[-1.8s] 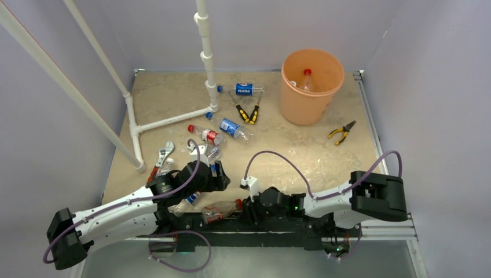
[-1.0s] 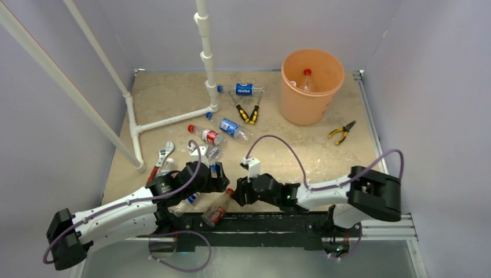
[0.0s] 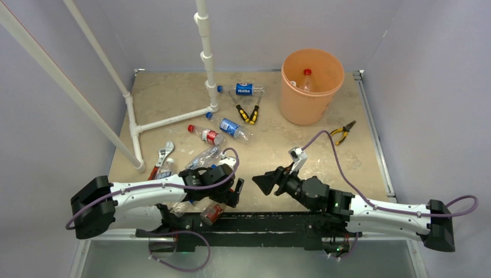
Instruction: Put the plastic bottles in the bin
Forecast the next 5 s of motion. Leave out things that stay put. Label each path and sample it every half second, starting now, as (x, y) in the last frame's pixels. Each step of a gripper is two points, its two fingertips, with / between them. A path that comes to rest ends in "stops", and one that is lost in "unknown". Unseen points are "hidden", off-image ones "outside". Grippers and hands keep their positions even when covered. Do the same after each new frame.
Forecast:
red-capped bottle with dark red label: (216, 210) (218, 212) (227, 202) (242, 190) (244, 180) (245, 170) (249, 166) (253, 161) (254, 163) (241, 156) (256, 174)
robot's left gripper: (217, 192)/(238, 201) (222, 197)/(235, 205) (230, 186)/(239, 191) (245, 170)/(253, 175) (246, 165)/(252, 172) (243, 152)/(249, 158) (245, 150)/(253, 162) (256, 158)/(262, 173) (259, 160)/(264, 171) (244, 148)/(252, 157) (262, 168)/(269, 181)
robot's right gripper: (253, 177)/(265, 173) (256, 177)/(267, 172) (256, 178)/(267, 173) (260, 174)/(271, 169) (257, 178)/(266, 171) (241, 190)/(250, 175) (237, 184)/(241, 175) (240, 181)/(244, 170) (240, 184)/(244, 172) (262, 180)/(269, 159) (254, 157)/(265, 140)

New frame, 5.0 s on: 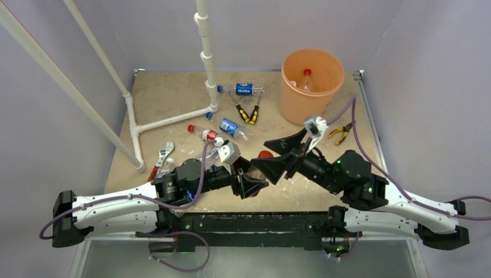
red-capped bottle with dark red label: (257, 175) (255, 176) (254, 177) (254, 174) (269, 159) (281, 117) (288, 76) (325, 66) (320, 71) (321, 80) hidden
robot's left gripper: (262, 168)/(268, 182) (260, 169)/(265, 183) (258, 169)/(264, 184) (257, 168)/(264, 185) (239, 157)/(252, 176) (219, 155)/(235, 164) (223, 159)/(238, 166) (224, 161)/(238, 168) (226, 164)/(239, 171) stops
robot's right gripper: (252, 158)/(264, 142) (250, 160)/(265, 147) (245, 163)/(252, 157) (246, 163)/(253, 157) (262, 149)/(270, 143) (289, 102)/(301, 99) (288, 57)/(301, 57) (335, 47)/(347, 52) (329, 51)/(338, 56) (326, 64)/(335, 68) (317, 73)/(328, 77)

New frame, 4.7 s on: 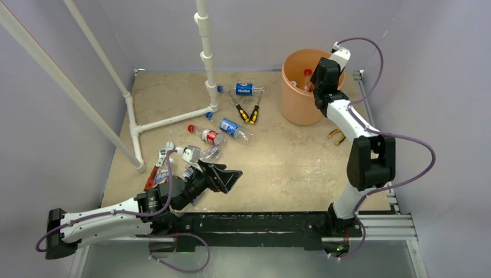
blue-capped Pepsi bottle: (191, 194) (191, 194) (191, 194) (191, 194) (192, 195) (195, 196) (199, 198) (212, 200) (218, 188) (225, 173) (232, 158)
robot's left gripper: (227, 165)/(241, 171) (228, 165)/(243, 172) (227, 165)/(244, 170) (206, 156)/(227, 153) (196, 174)/(220, 171) (192, 178)/(216, 177) (196, 180)/(216, 180) (211, 181)/(225, 181) (219, 171)/(232, 172) (228, 150)/(239, 152) (234, 134)/(243, 140)
robot's right gripper: (320, 72)/(329, 75) (314, 69)/(329, 74) (314, 41)/(336, 51) (283, 79)/(299, 69) (260, 161)/(271, 150) (266, 166)/(277, 155) (268, 165)/(280, 155) (269, 165)/(280, 156) (268, 167)/(280, 161) (269, 170)/(277, 160) (270, 175)/(273, 159)

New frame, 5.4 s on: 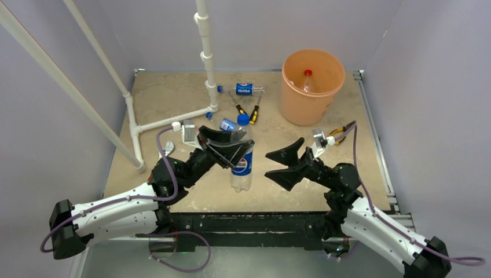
blue-capped Pepsi bottle: (242, 154) (249, 152) (251, 151) (255, 148) (251, 151) (248, 157) (246, 163) (257, 146) (282, 110) (317, 66) (324, 64)
robot's left gripper: (246, 131)/(253, 140) (254, 128)/(259, 138) (255, 127)/(259, 137) (259, 135)/(263, 146) (255, 142)/(259, 148) (252, 152)/(255, 160) (252, 154)/(255, 162) (251, 150)/(256, 165) (220, 147)/(231, 161) (213, 154)/(224, 164) (220, 160)/(233, 167)
robot's right gripper: (265, 172)/(266, 155) (251, 172)/(252, 153) (248, 169)/(249, 159) (253, 164)/(254, 154) (266, 162)/(273, 138) (259, 130)/(271, 110) (248, 137)/(257, 125) (254, 133)/(258, 127) (303, 87)/(311, 85) (342, 20)/(353, 23) (341, 38)/(349, 41)

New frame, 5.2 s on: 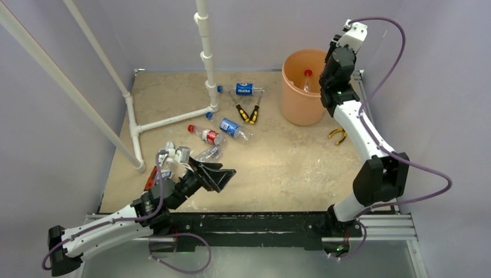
blue-capped Pepsi bottle: (327, 69) (325, 75) (322, 79) (318, 81) (317, 85) (317, 88) stops
clear bottle with small red cap: (308, 84) (307, 84) (304, 84) (298, 86) stops
robot's left gripper: (223, 163)/(235, 170) (225, 164)/(237, 170) (225, 165)/(237, 170) (226, 165)/(238, 171) (226, 165)/(238, 171) (226, 166)/(238, 171) (217, 161)/(233, 163) (196, 163)/(218, 158) (190, 161)/(213, 156) stops
robot's right gripper: (340, 44)/(348, 47) (334, 58)/(342, 61) (330, 67)/(337, 70) (323, 66)/(330, 68) (320, 68)/(328, 71) (320, 52)/(341, 60) (324, 40)/(347, 47) (274, 134)/(285, 122) (270, 166)/(279, 157) stops

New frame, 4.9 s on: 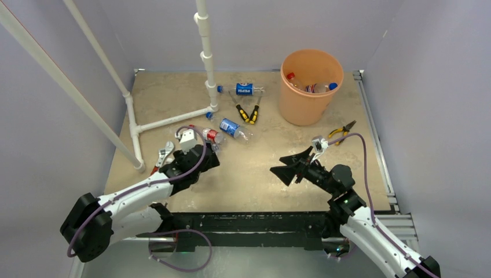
clear unlabelled bottle with white cap: (204, 160) (210, 165) (221, 172) (223, 173) (227, 160) (231, 142) (235, 134) (239, 133) (239, 132) (240, 130) (251, 125)
robot's left gripper: (193, 162)/(214, 155) (193, 165)/(214, 159) (219, 172)/(236, 167) (223, 171)/(231, 170) (229, 156)/(233, 155) (233, 135)/(234, 135) (239, 129)/(239, 129) (244, 127)/(243, 128) (242, 127)/(241, 127) (241, 126)/(241, 127) (223, 126)/(234, 127)
robot's right gripper: (271, 167)/(279, 158) (271, 168)/(279, 159) (270, 168)/(279, 160) (271, 169)/(280, 161) (270, 172)/(277, 163) (273, 171)/(277, 160) (277, 167)/(279, 154) (261, 163)/(264, 150) (246, 162)/(251, 153) (244, 158)/(245, 155) (262, 153)/(266, 149)

